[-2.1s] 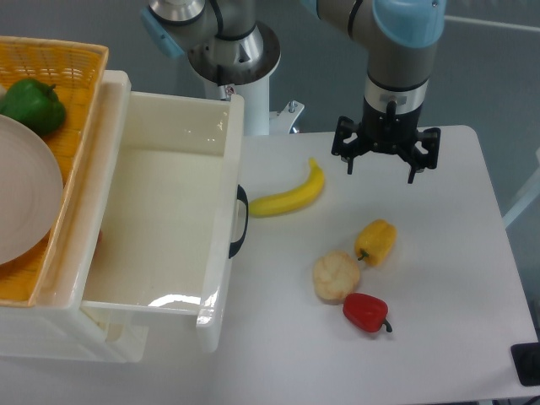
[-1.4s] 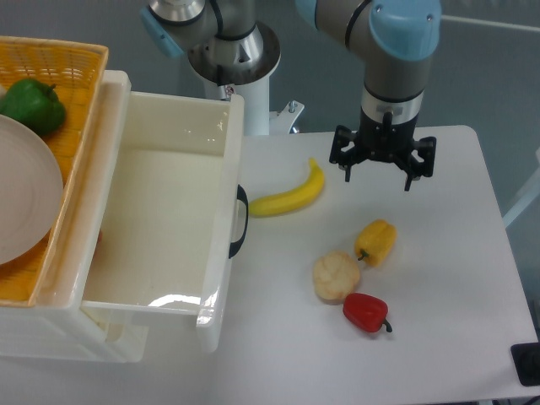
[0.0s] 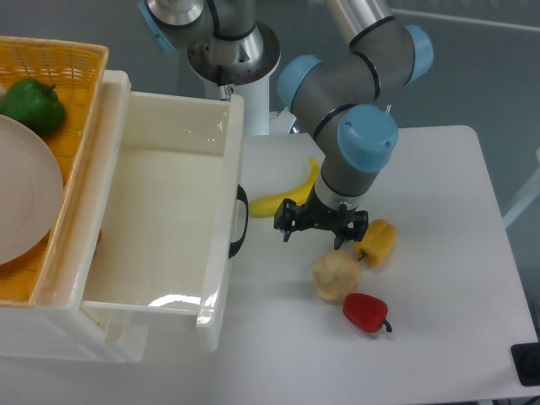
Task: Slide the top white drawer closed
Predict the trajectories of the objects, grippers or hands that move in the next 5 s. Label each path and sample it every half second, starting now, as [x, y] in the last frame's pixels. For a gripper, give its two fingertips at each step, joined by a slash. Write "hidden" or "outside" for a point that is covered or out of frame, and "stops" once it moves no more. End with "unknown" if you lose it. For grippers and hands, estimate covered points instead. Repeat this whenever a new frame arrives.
top white drawer with black handle: [162, 214] [162, 214] [162, 214] [162, 214] [161, 214] [159, 214] [154, 214] [145, 213] [133, 211] [121, 209] [106, 208]
gripper: [333, 245]/[286, 238] [324, 250]/[278, 243] [310, 256]/[265, 248] [303, 258]/[258, 251] [299, 256]/[254, 248] [294, 257]/[249, 248] [290, 256]/[245, 247] [284, 256]/[239, 246] [272, 257]/[226, 247] [262, 257]/[216, 247] [247, 259]/[200, 247]

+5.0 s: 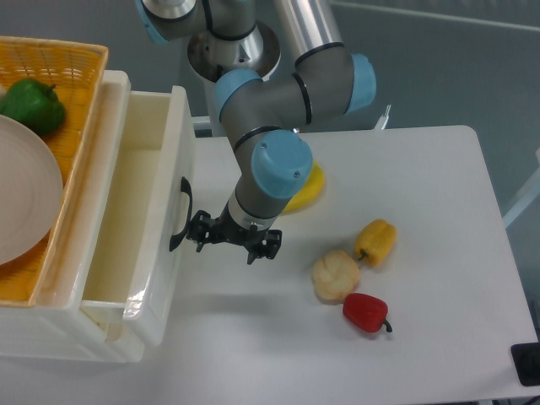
top white drawer with black handle: [106, 208] [94, 206] [86, 205] [81, 204] [78, 204] [75, 204] stops
gripper: [247, 259]/[200, 247] [235, 258]/[187, 246] [229, 258]/[181, 246] [224, 259]/[176, 246] [219, 259]/[171, 247] [215, 260]/[167, 247] [215, 260]/[167, 247] [213, 260]/[164, 248] [229, 259]/[180, 248] [306, 251]/[255, 243] [389, 214]/[337, 202]

